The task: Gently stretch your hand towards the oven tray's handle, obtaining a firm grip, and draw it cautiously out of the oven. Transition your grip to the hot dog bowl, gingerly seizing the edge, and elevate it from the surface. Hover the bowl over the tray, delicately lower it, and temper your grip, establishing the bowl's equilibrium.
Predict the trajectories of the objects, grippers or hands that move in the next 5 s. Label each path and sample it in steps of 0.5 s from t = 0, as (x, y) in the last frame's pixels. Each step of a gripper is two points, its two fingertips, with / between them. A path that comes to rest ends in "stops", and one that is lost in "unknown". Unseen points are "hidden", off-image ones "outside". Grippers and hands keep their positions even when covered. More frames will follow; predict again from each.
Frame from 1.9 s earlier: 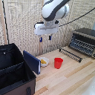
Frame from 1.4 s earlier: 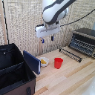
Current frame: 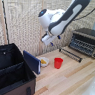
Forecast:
gripper: (59, 39)/(53, 44) (61, 38)/(55, 44) (64, 37)/(60, 44) (67, 38)/(64, 45) (71, 38)/(68, 45) (77, 39)/(73, 46) (83, 40)/(79, 46) (88, 42)/(83, 47) (88, 43)/(84, 48) (87, 44)/(85, 46) (86, 44)/(86, 44)

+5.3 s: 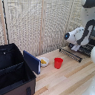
dark oven tray: (88, 41) (87, 41) (84, 42) (83, 43) stops
gripper: (86, 44)/(86, 45) (84, 45)/(84, 45) (79, 46)/(78, 47) (70, 50)/(69, 50) (68, 43)/(67, 45) (68, 35)/(65, 42) (68, 35)/(63, 41) (69, 37)/(63, 43) (69, 40)/(62, 45) (65, 44)/(57, 48) (58, 50)/(51, 53)

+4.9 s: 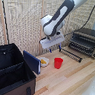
white bowl with hot dog: (44, 62) (44, 62) (44, 62) (44, 62) (44, 61) (44, 61) (43, 60) (41, 58) (42, 51) (43, 43) (46, 36)
gripper: (60, 48)/(52, 52) (55, 53)/(47, 55) (53, 55)/(46, 58) (53, 56)/(46, 59) (55, 59)/(48, 61) (54, 60)/(48, 62) (49, 59)/(48, 60) (47, 57)/(47, 57) (47, 50)/(47, 50) (49, 40)/(48, 41) (52, 35)/(52, 35)

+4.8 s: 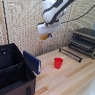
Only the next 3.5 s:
white bowl with hot dog: (45, 38) (48, 33) (55, 30) (63, 31) (71, 36) (77, 39) (79, 40) (81, 40)
gripper: (51, 37)/(50, 37) (54, 33)/(54, 33) (62, 30)/(61, 30) (71, 32)/(70, 32) (78, 35)/(78, 36) (85, 39)/(85, 39) (89, 40)/(88, 40) (89, 40)/(87, 40)

